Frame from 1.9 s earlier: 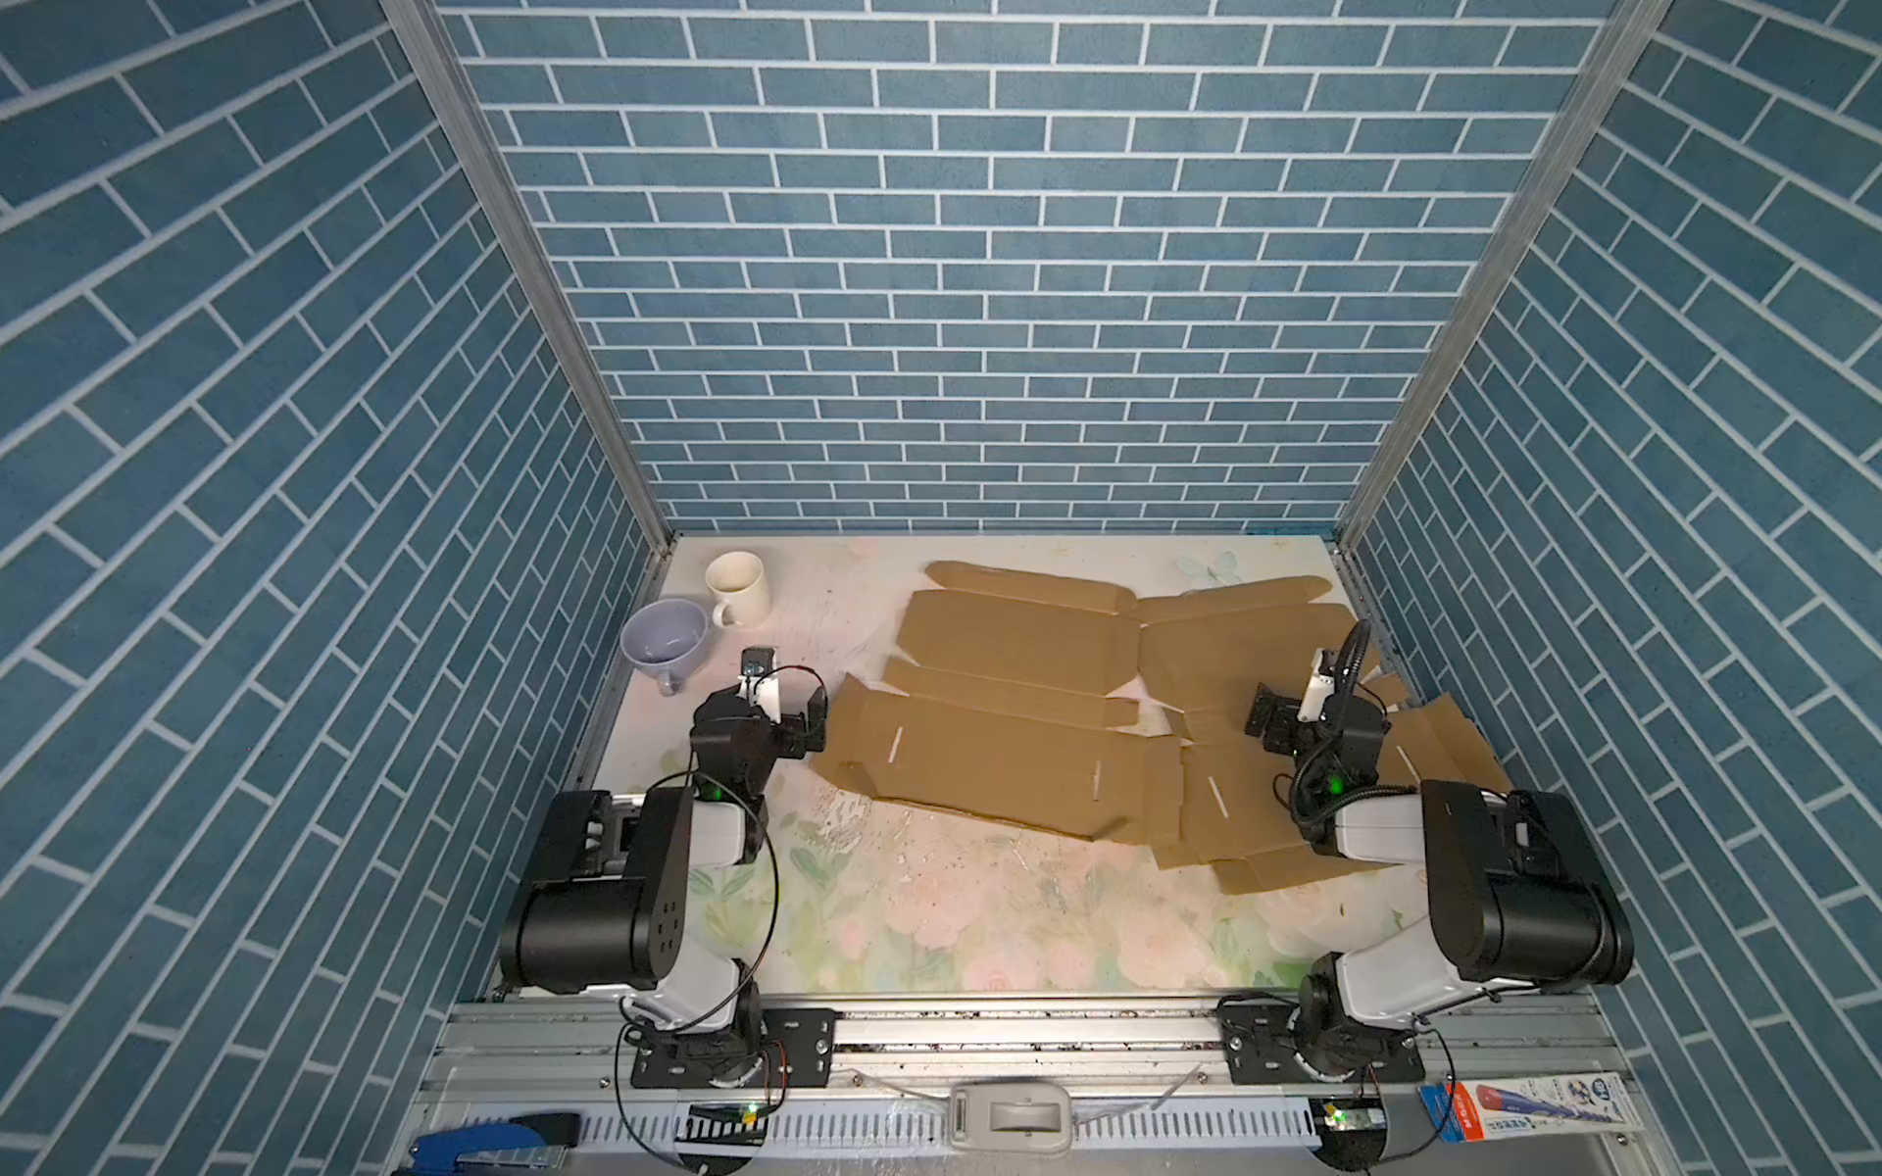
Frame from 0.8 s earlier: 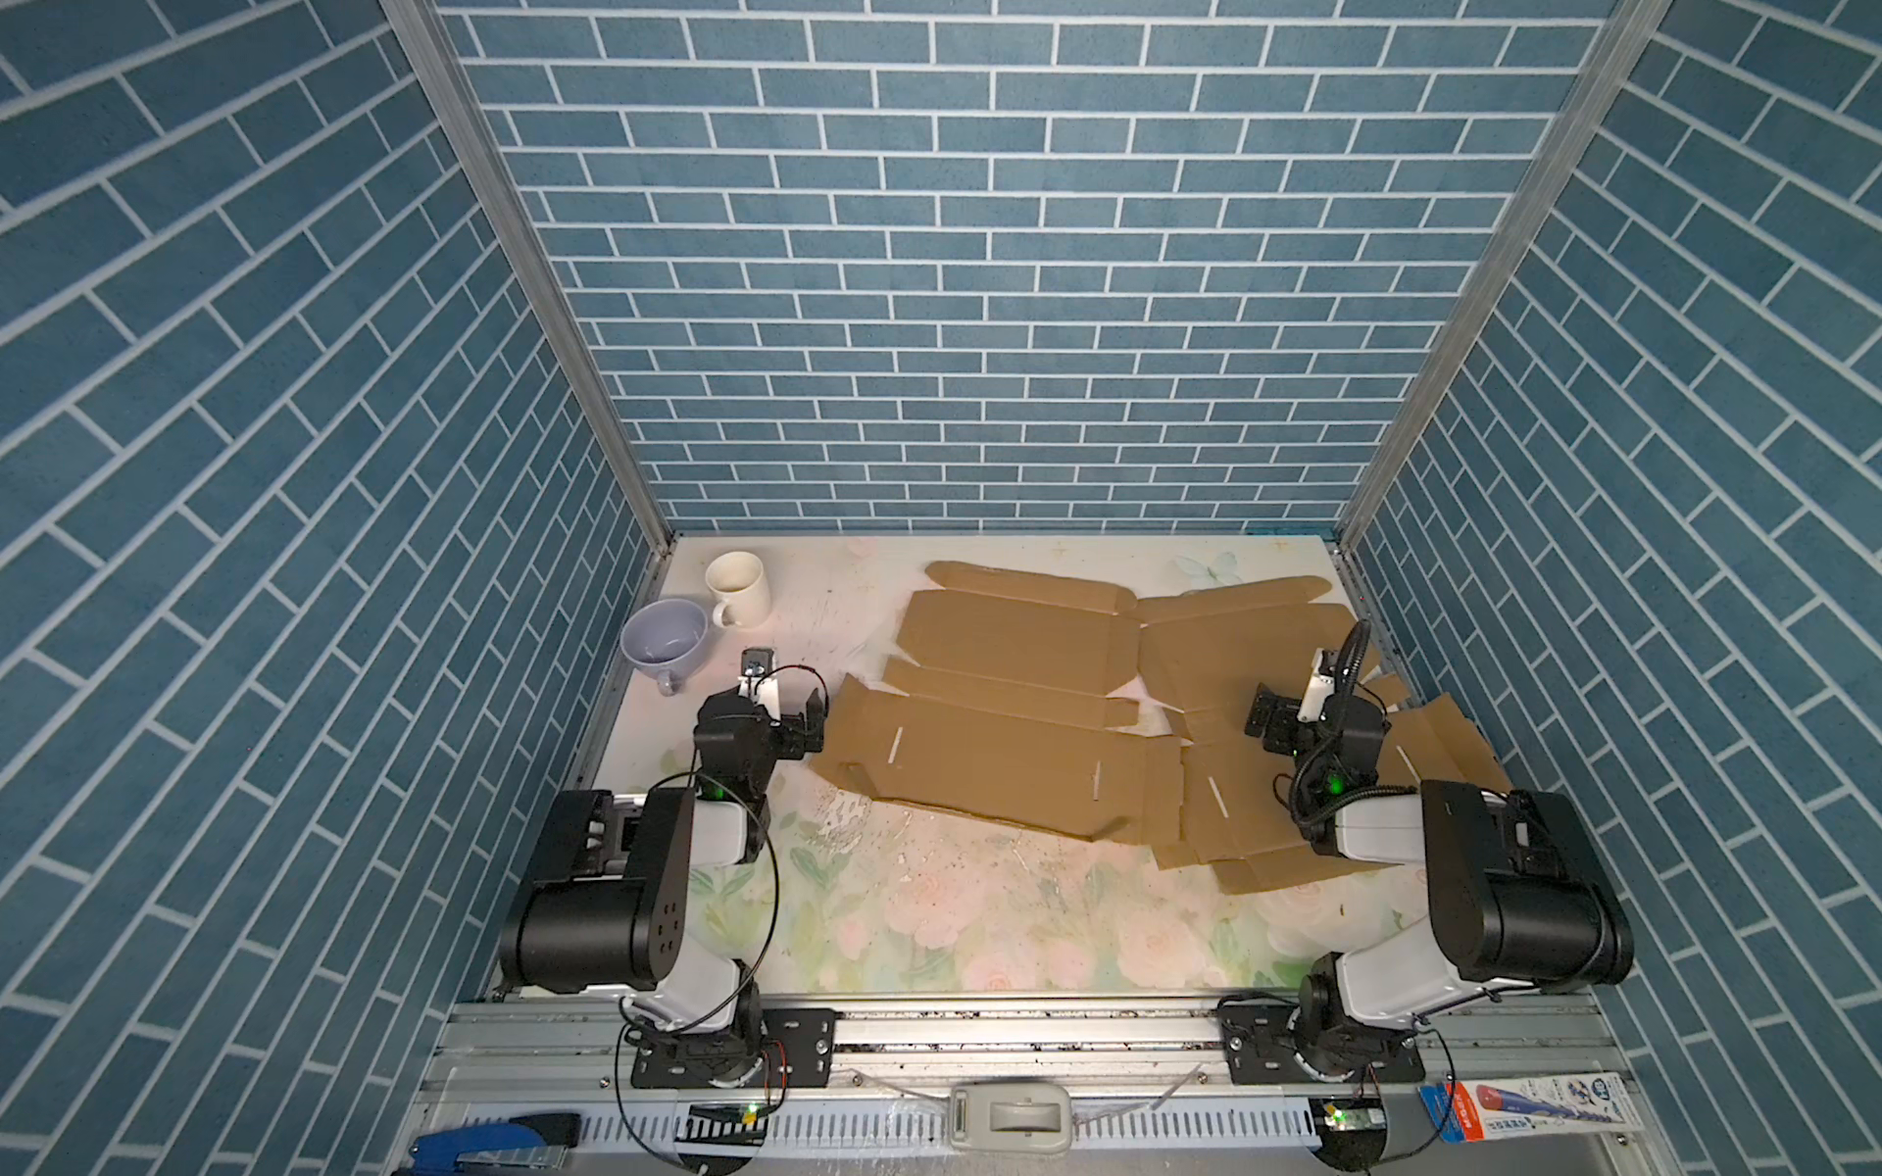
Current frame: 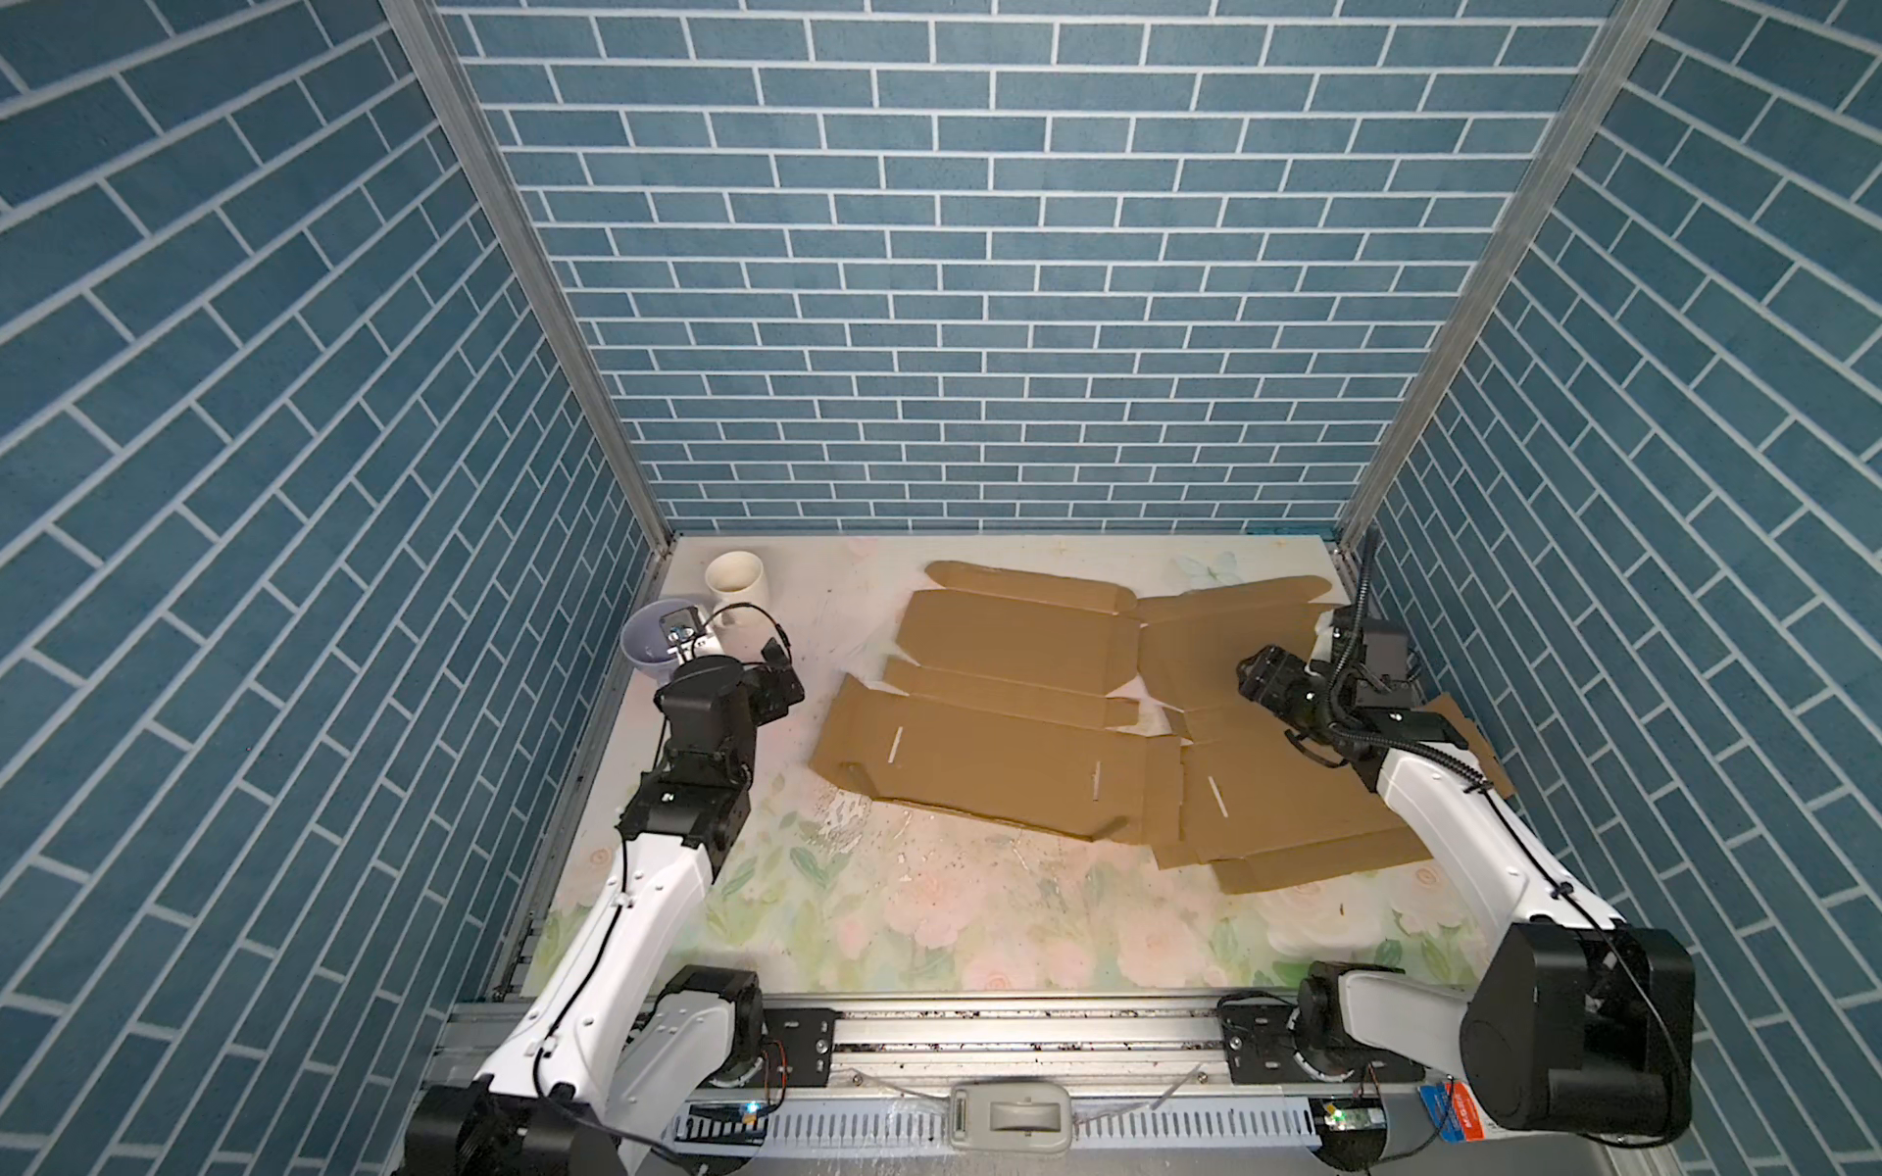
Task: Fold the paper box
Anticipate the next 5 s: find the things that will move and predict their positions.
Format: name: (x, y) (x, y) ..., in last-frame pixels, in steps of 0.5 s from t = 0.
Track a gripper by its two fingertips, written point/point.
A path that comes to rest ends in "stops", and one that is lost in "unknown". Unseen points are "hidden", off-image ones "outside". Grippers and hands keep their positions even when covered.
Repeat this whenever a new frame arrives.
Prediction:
brown cardboard box: (1003, 709) (1003, 709) (991, 683) (993, 655) (997, 647) (997, 647) (997, 647) (985, 682) (963, 763) (975, 734) (979, 723)
robot's left gripper: (704, 671)/(775, 644) (923, 720)/(973, 730) (964, 829)/(1006, 849) (1031, 809)/(1073, 833) (901, 697)/(951, 699) (904, 683)/(954, 682) (903, 678)/(954, 677) (898, 642)/(951, 645) (905, 638)/(957, 642) (927, 710)/(975, 716) (940, 721)/(981, 725)
robot's right gripper: (1239, 669)/(1282, 697) (1163, 778)/(1195, 799) (1155, 758)/(1157, 759) (1140, 674)/(1168, 683) (1061, 736)/(1097, 773) (1018, 736)/(1034, 776) (1019, 749)/(1024, 769) (1056, 792)/(1056, 793) (1122, 770)/(1122, 770) (1108, 685)/(1133, 683) (1108, 705)/(1147, 717)

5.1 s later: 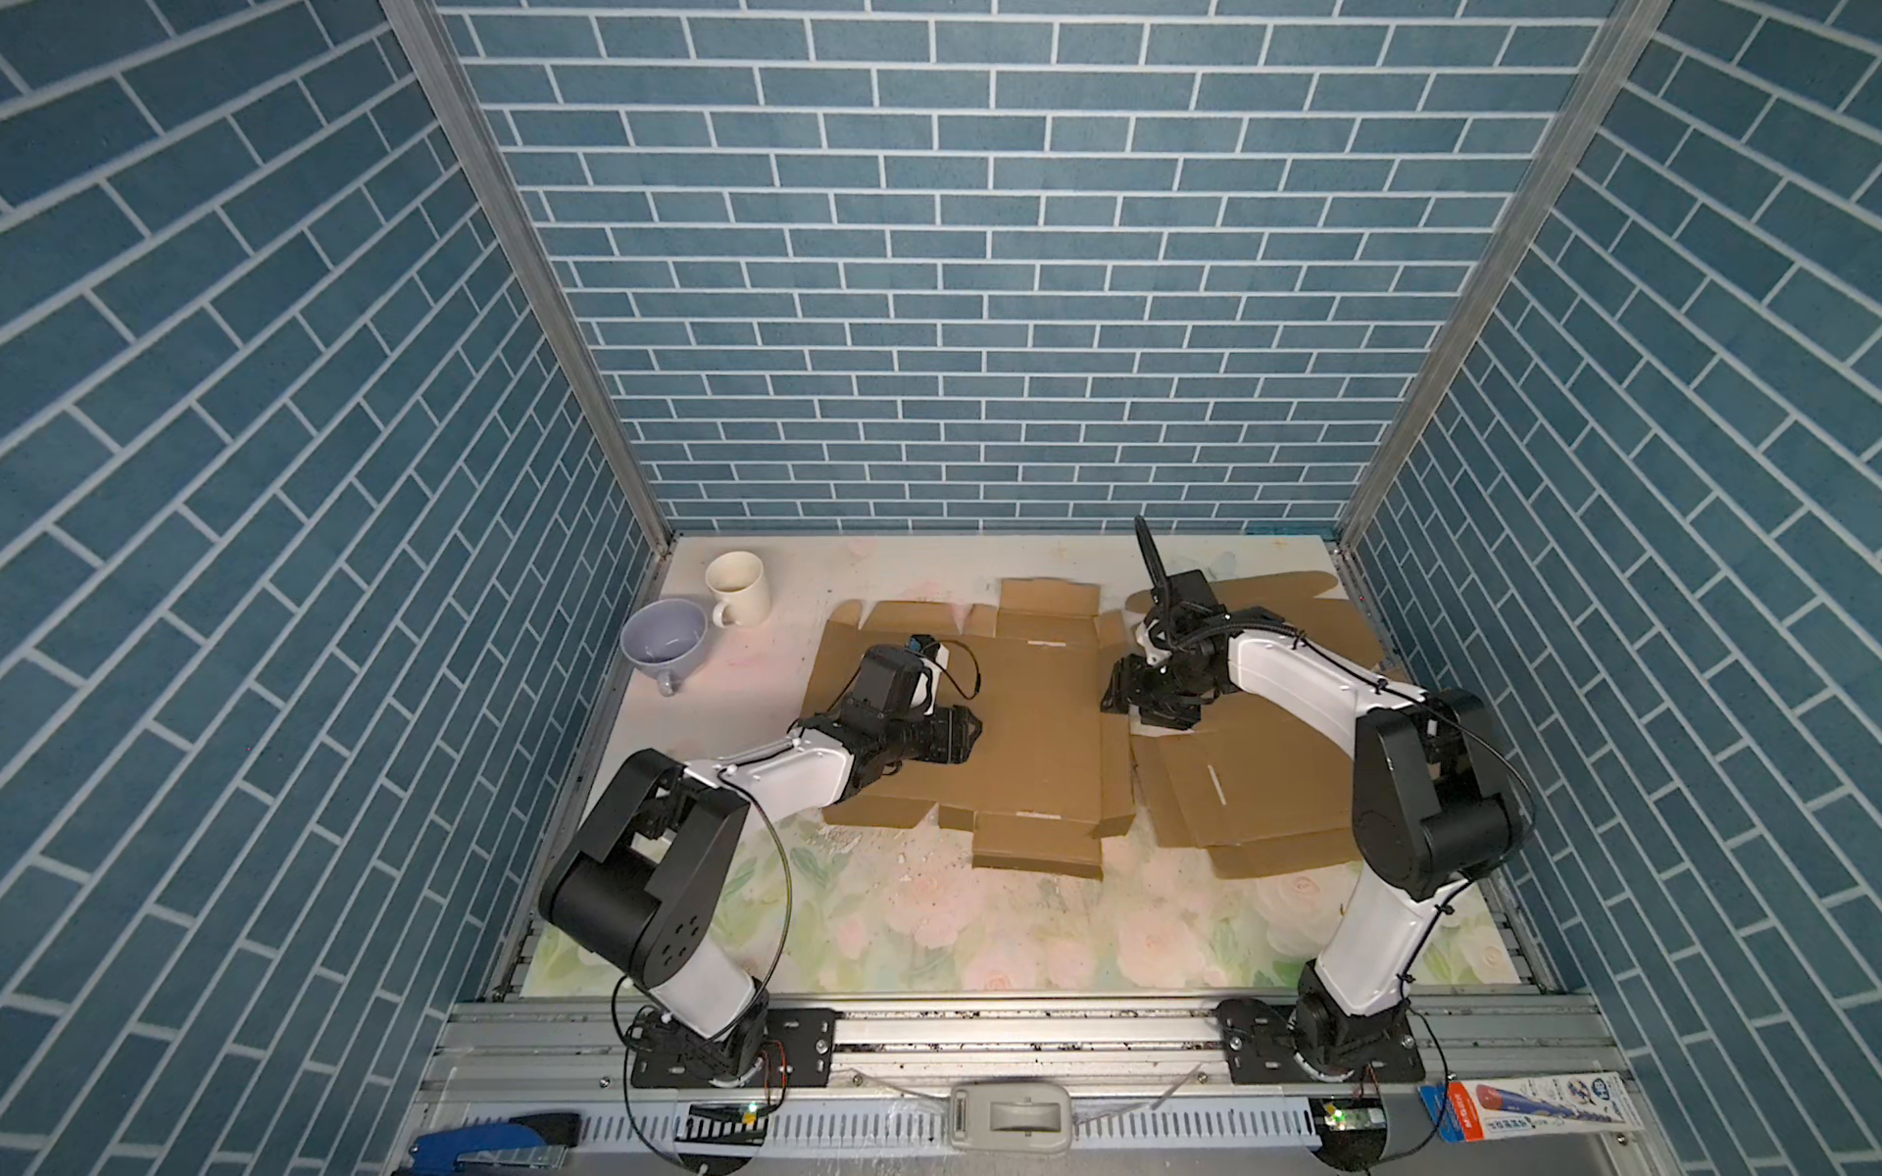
brown cardboard box: (979, 723) (977, 723) (977, 726) (995, 735) (1011, 737) (1007, 750) (1002, 761) (1000, 758) (1000, 753) (1007, 756) (1016, 753)
robot's left gripper: (939, 723)/(980, 727) (923, 755)/(963, 756) (928, 763)/(963, 760) (896, 678)/(941, 680) (868, 669)/(914, 670) (792, 661)/(849, 649) (806, 605)/(859, 587) (869, 609)/(914, 597) (899, 623)/(934, 612) (791, 585)/(829, 576) (803, 635)/(841, 629)
robot's right gripper: (1104, 707)/(1141, 719) (1099, 716)/(1125, 724) (1097, 720)/(1101, 720) (1101, 670)/(1103, 669) (1082, 623)/(1083, 622) (1040, 614)/(1040, 613) (1013, 625)/(1013, 624) (1011, 620)/(1011, 619) (1010, 619)/(1011, 617) (1020, 625)/(1020, 624) (1026, 617)/(1026, 615)

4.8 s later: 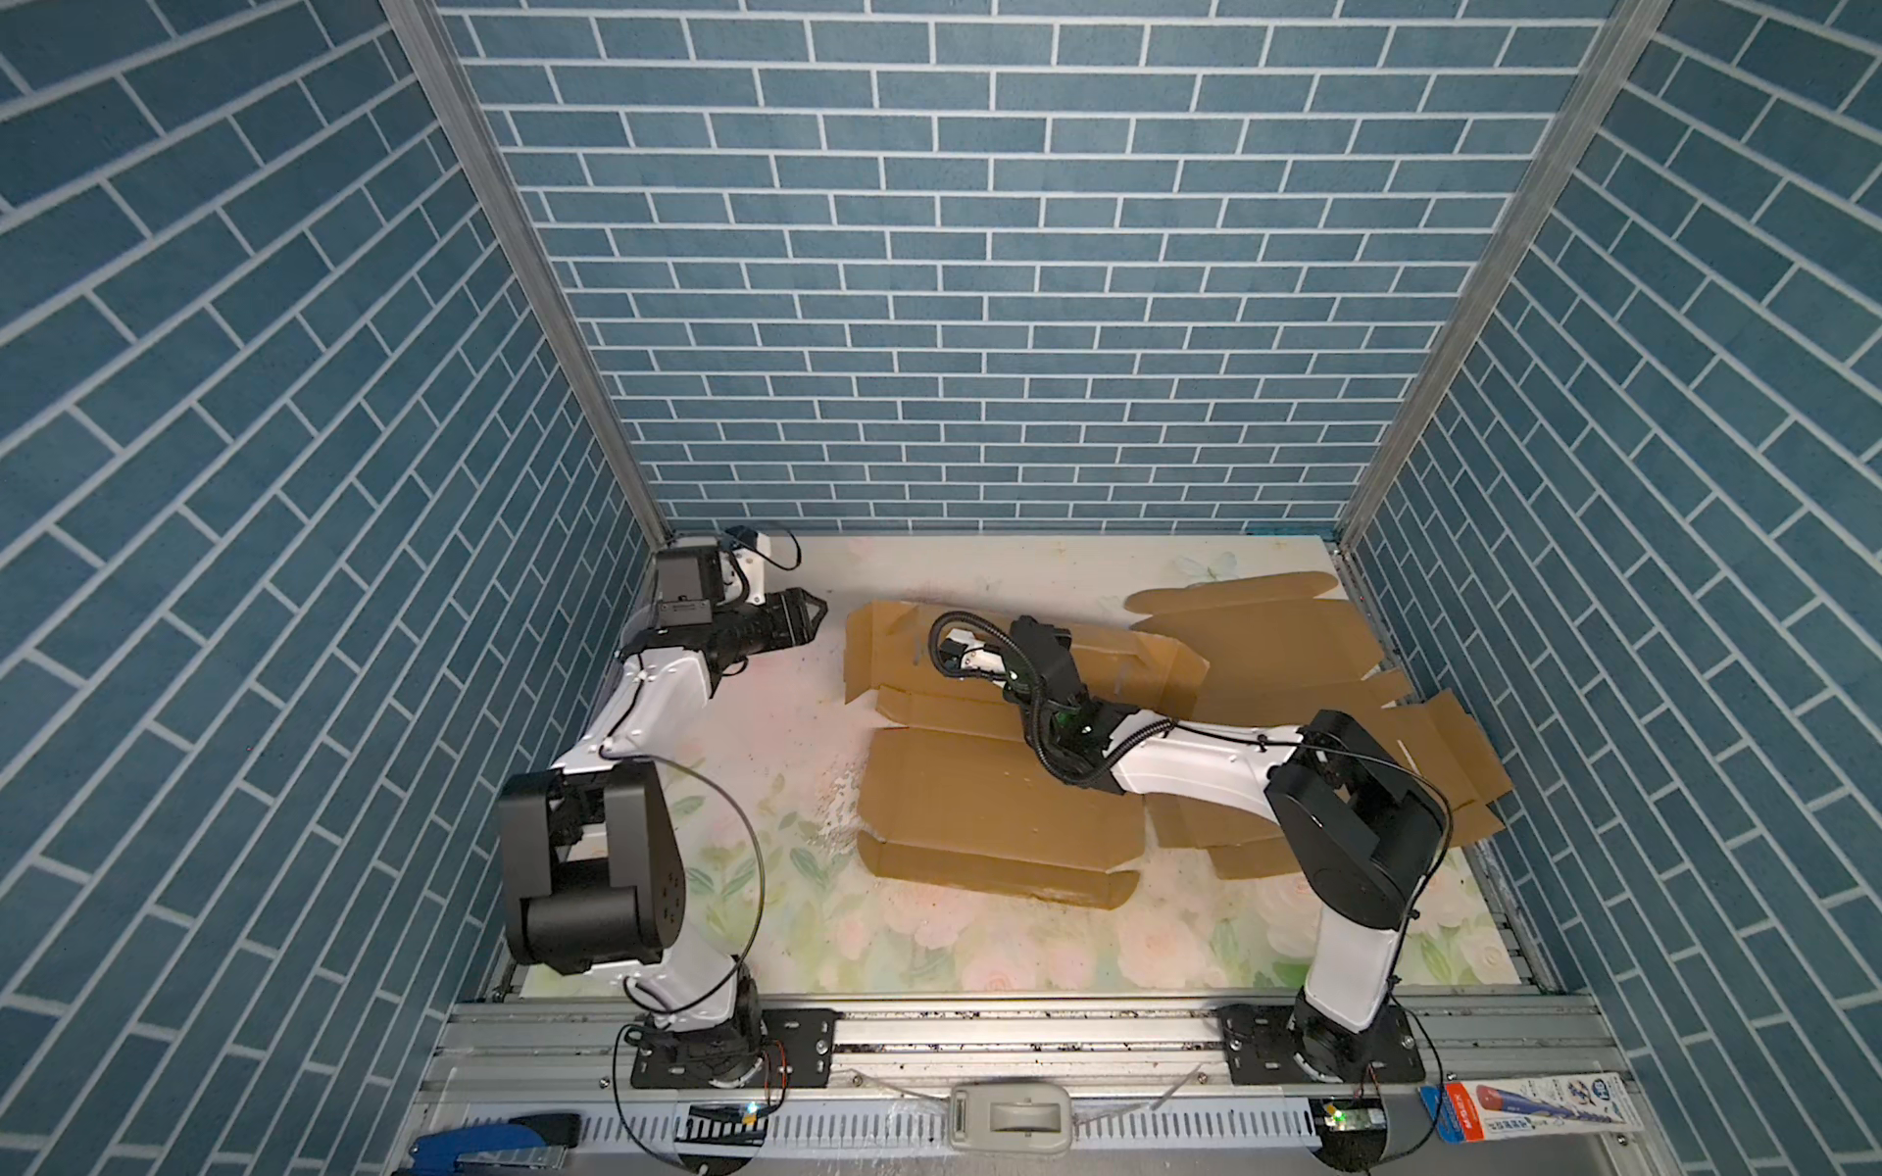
robot's left gripper: (787, 614)/(824, 606) (829, 631)/(864, 629) (864, 676)/(898, 678) (867, 681)/(902, 686) (880, 675)/(917, 684) (893, 704)/(924, 715) (899, 686)/(928, 697) (911, 685)/(932, 693) (913, 677)/(916, 677) stops
robot's right gripper: (1027, 618)/(1027, 617) (1020, 617)/(1021, 616) (1020, 618)/(1020, 617) (1017, 621)/(1018, 619) (1021, 628)/(1021, 627) (1019, 634)/(1019, 633) (1017, 636)/(1017, 635) (1015, 639)/(1015, 638) (1013, 681)/(1027, 644) (1038, 640)/(1073, 620) (1030, 671)/(1065, 660)

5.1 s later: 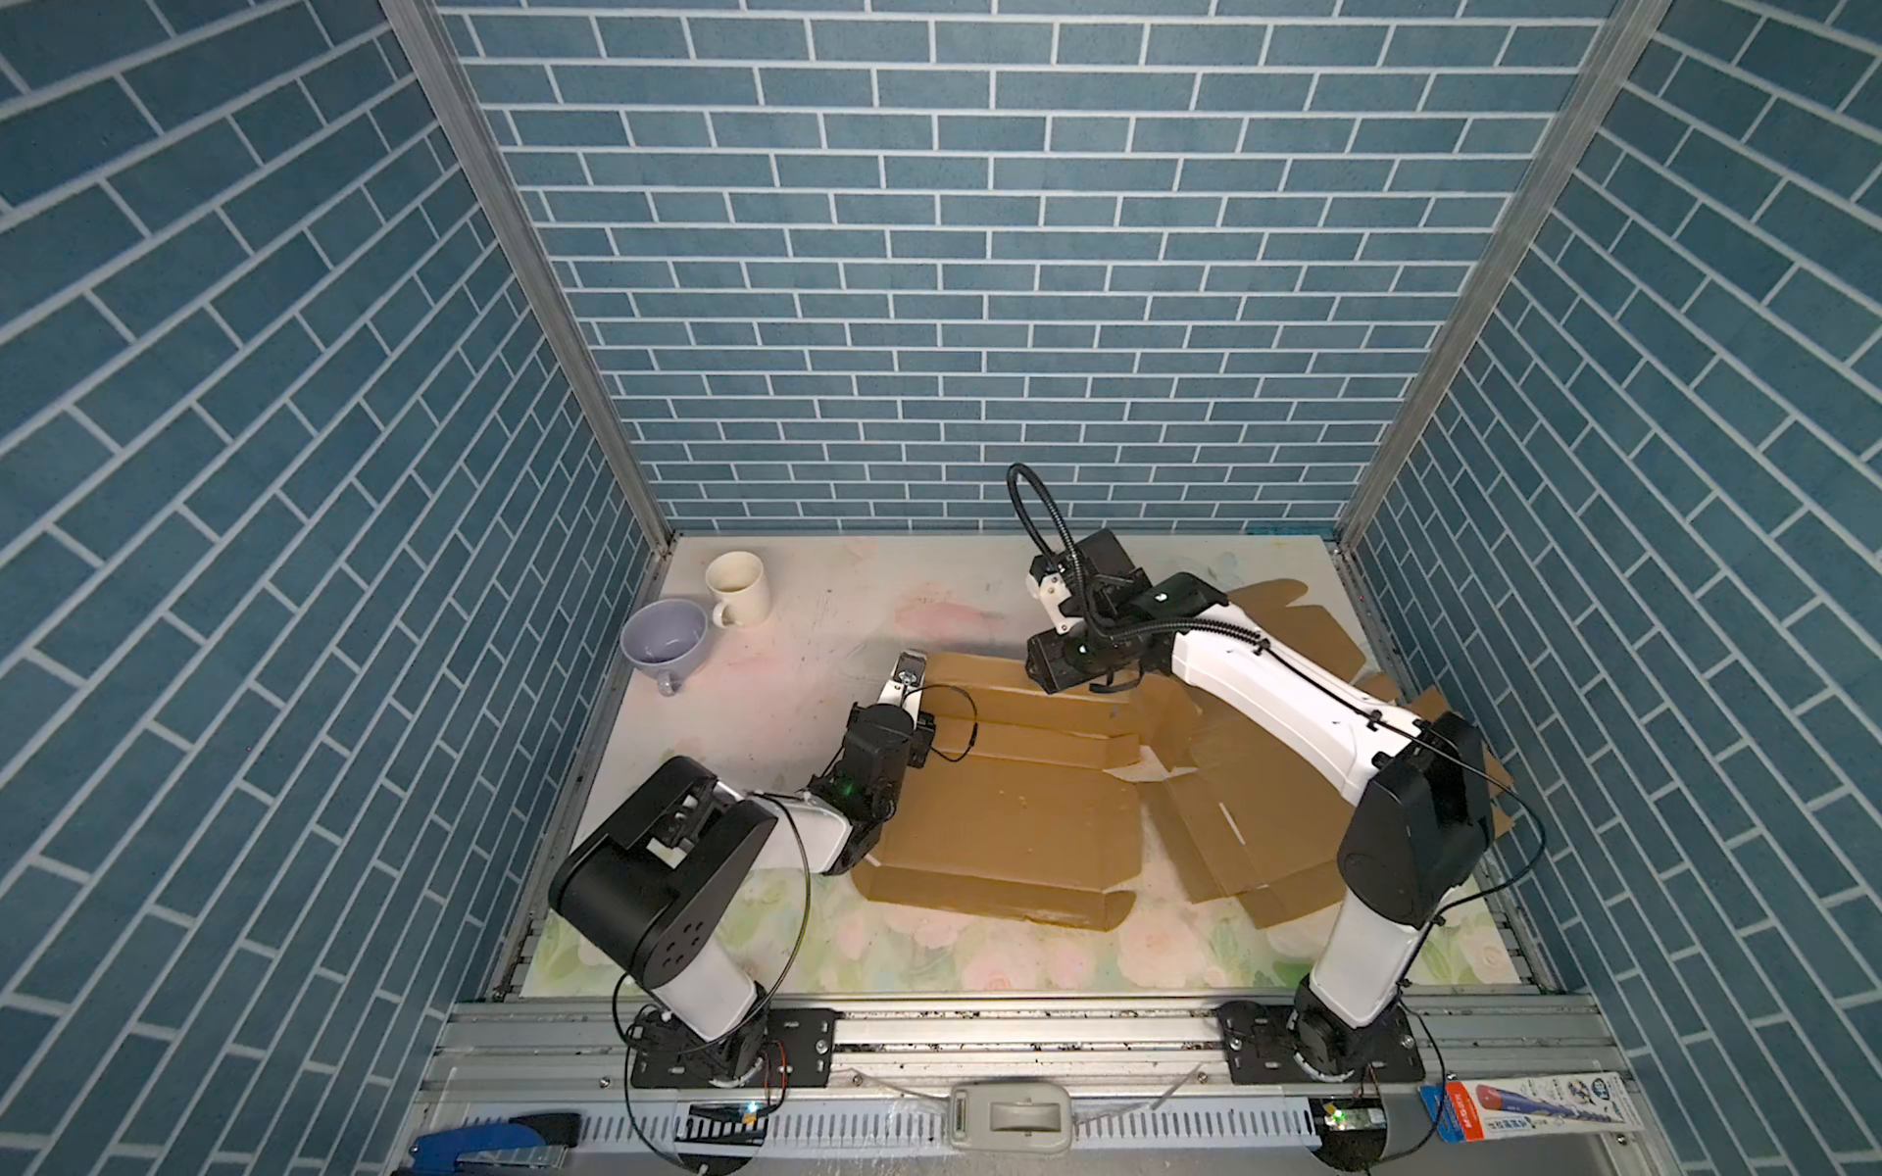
robot's right gripper: (1030, 671)/(1064, 658) (1068, 639)/(1112, 632) (1082, 677)/(1129, 684) (1076, 667)/(1101, 680) (1206, 623)/(1226, 633) (1169, 644)/(1185, 648) (1119, 671)/(1128, 671) (1132, 698)/(1153, 701) (1143, 745)/(1147, 745) (1111, 783)/(1112, 783) (1190, 653)/(1191, 653)

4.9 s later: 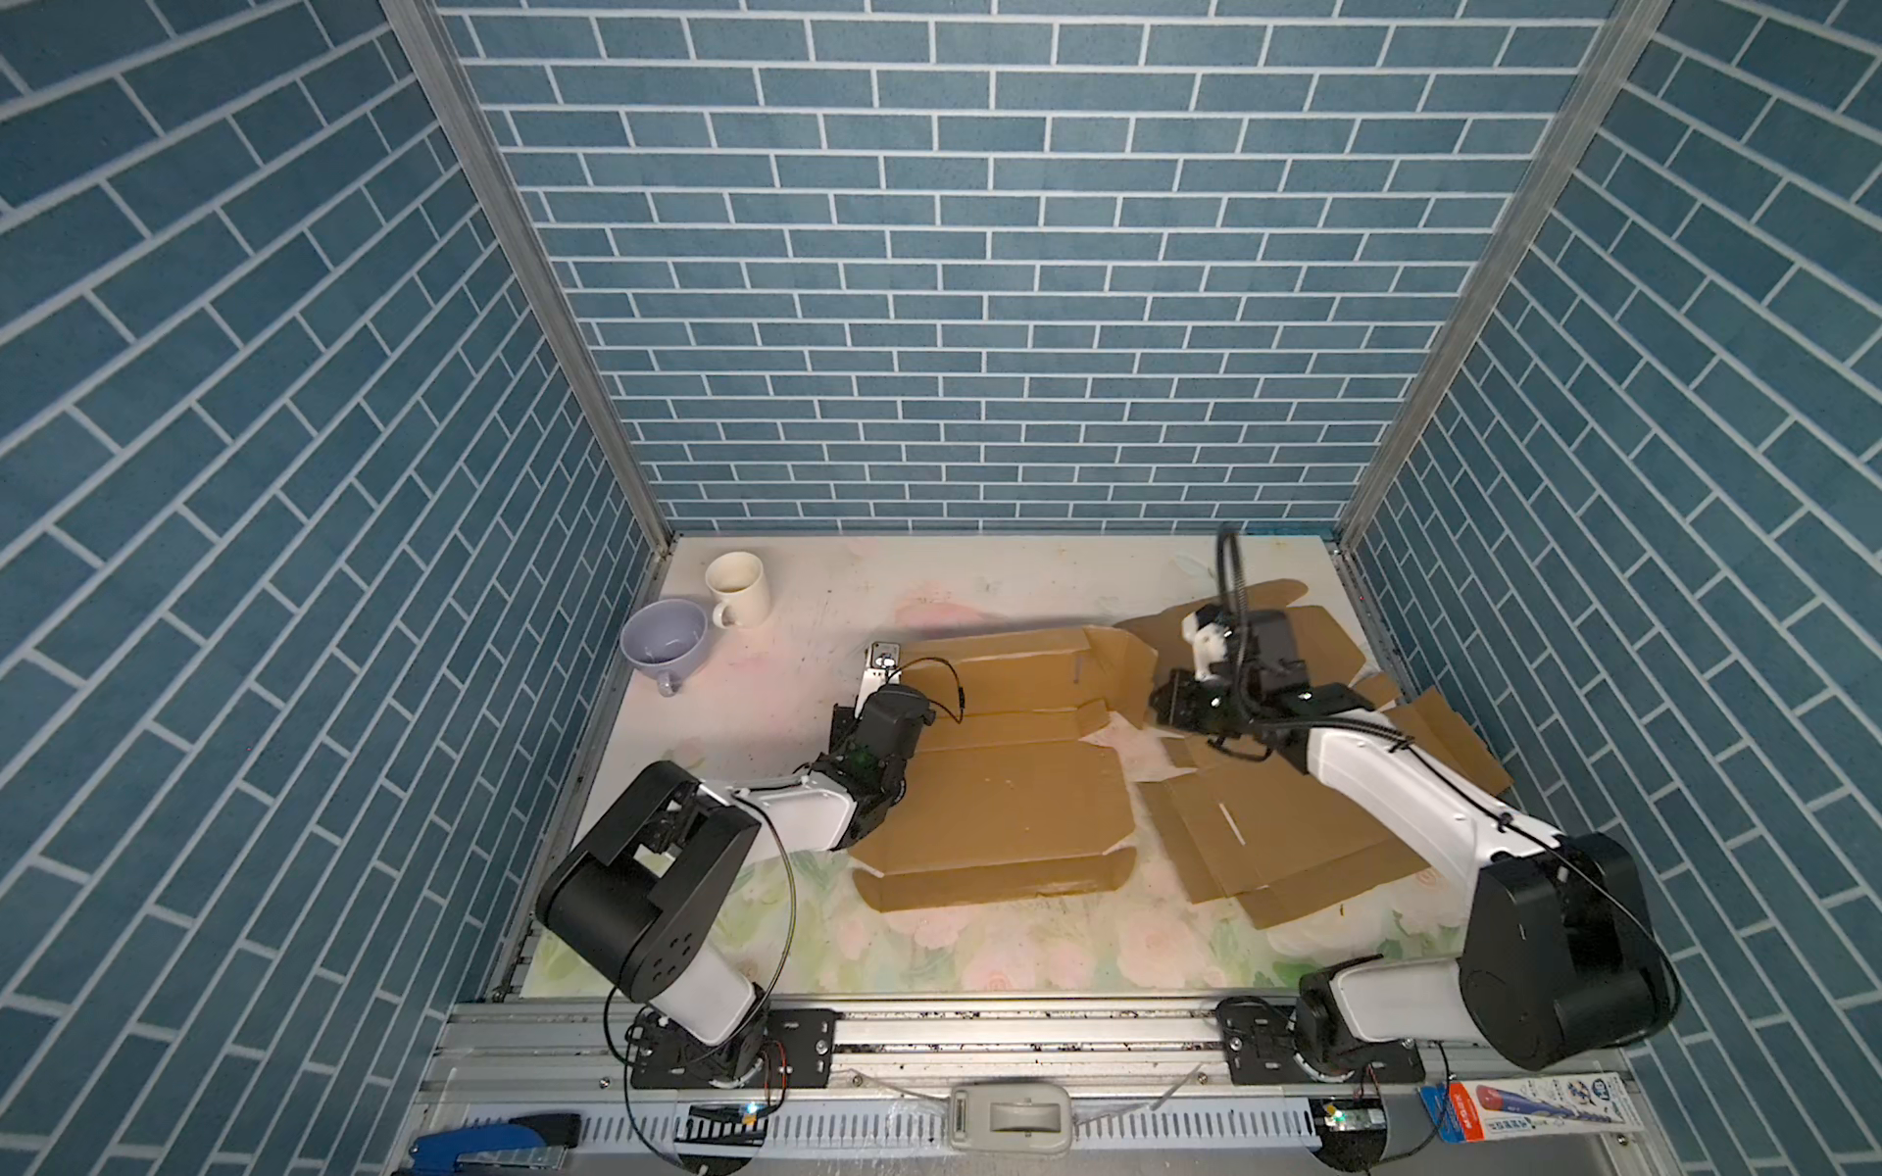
robot's right gripper: (1154, 696)/(1155, 697) (1157, 655)/(1158, 656) (1111, 669)/(1112, 669) (1079, 691)/(1081, 691) (1073, 678)/(1092, 674) (1069, 654)/(1093, 645) (1060, 635)/(1080, 625) (1053, 632)/(1069, 621) (1047, 624)/(1060, 616) (1054, 607)/(1055, 606) (1063, 610)/(1065, 610)

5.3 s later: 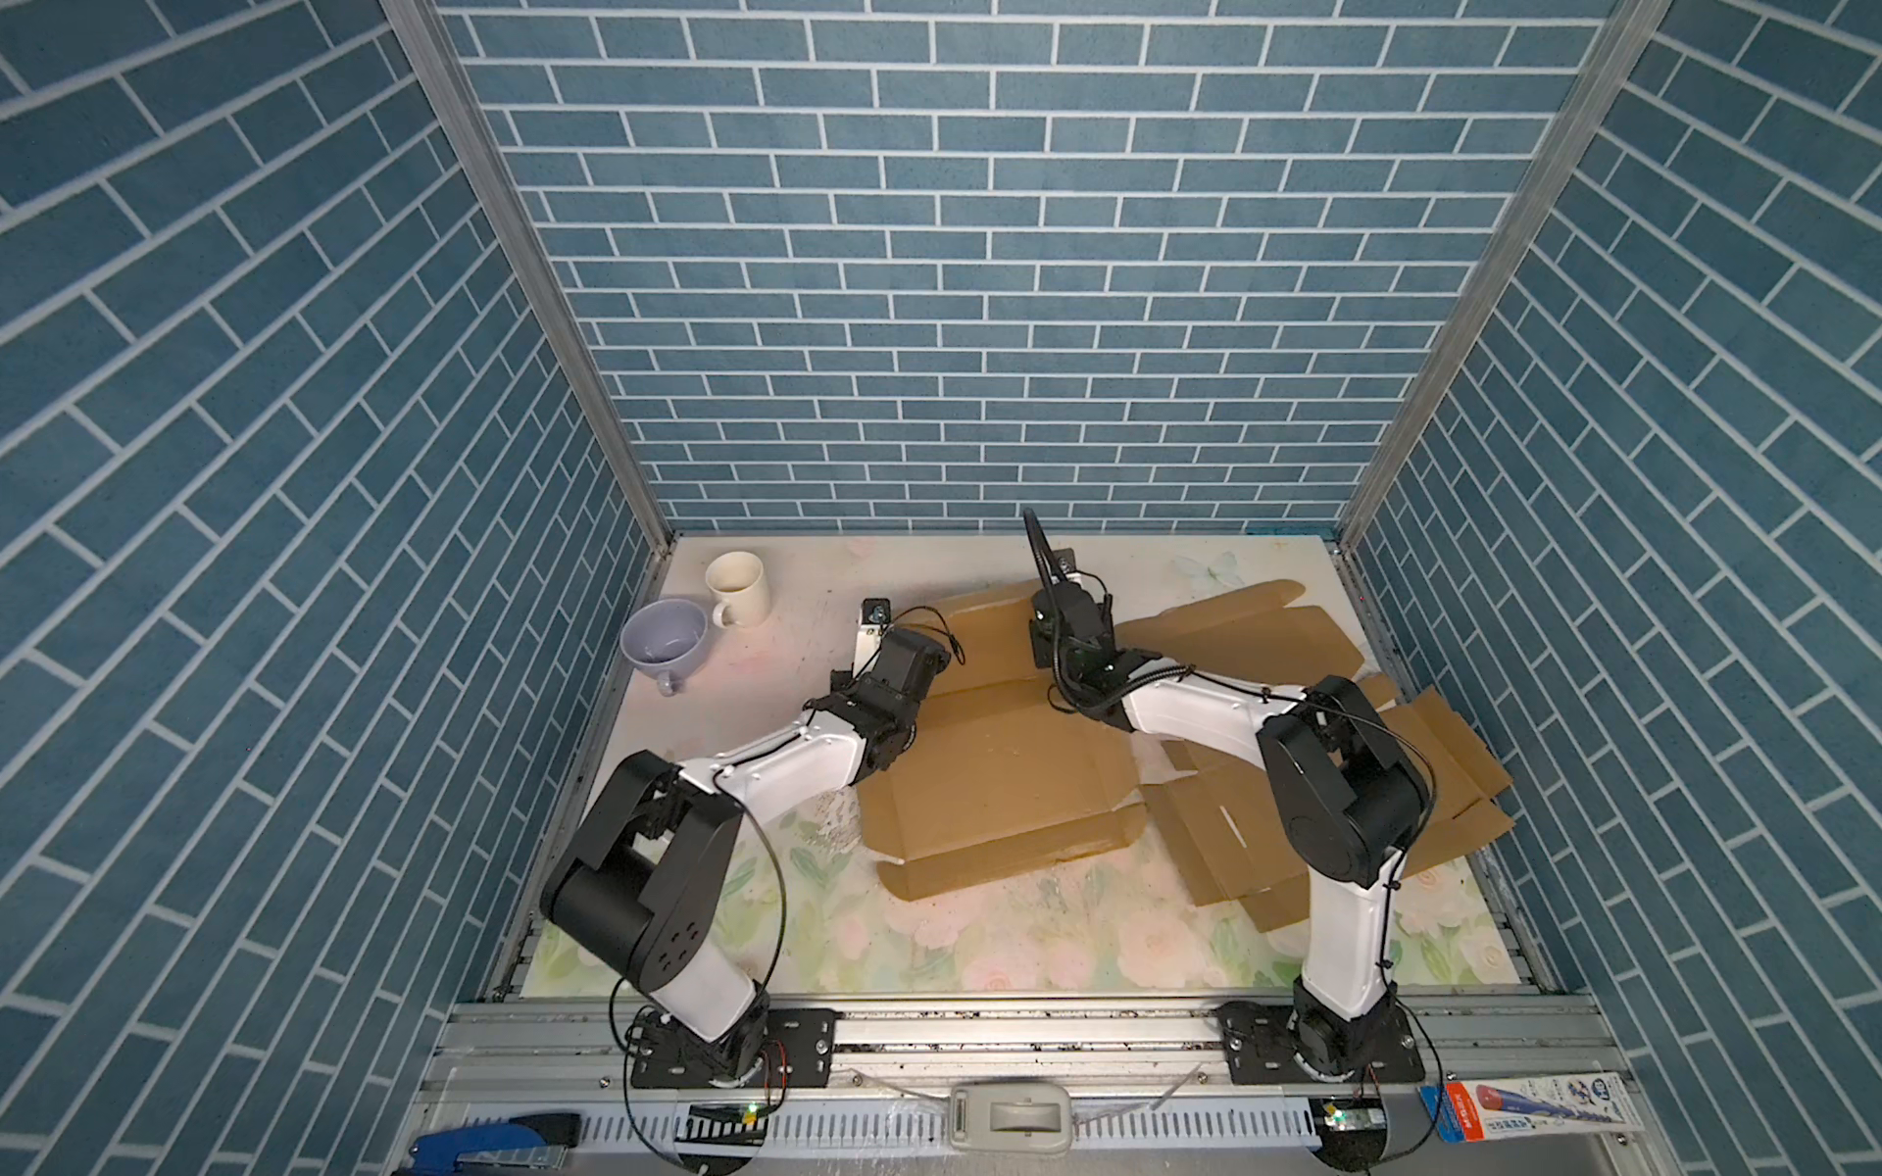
brown cardboard box: (994, 744) (997, 751) (995, 768) (990, 736) (988, 689) (988, 679) (987, 673) (987, 670) (995, 683) (992, 700) (979, 709)
robot's left gripper: (861, 670)/(863, 670) (858, 678)/(861, 678) (849, 719)/(852, 719) (837, 728)/(839, 726) (865, 748)/(866, 745) (873, 754)/(876, 752) (873, 768)/(893, 742) (845, 764)/(887, 733) (822, 737)/(870, 714) (814, 680)/(867, 668) (804, 690)/(852, 686)
robot's right gripper: (1067, 608)/(1069, 608) (1063, 608)/(1074, 605) (1033, 649)/(1077, 636) (1089, 665)/(1150, 672) (1081, 734)/(1135, 763) (1062, 718)/(1086, 730) (1059, 698)/(1067, 702) (1069, 679)/(1071, 680) (1065, 668)/(1070, 667) (1059, 629)/(1062, 625) (1019, 649)/(1020, 639)

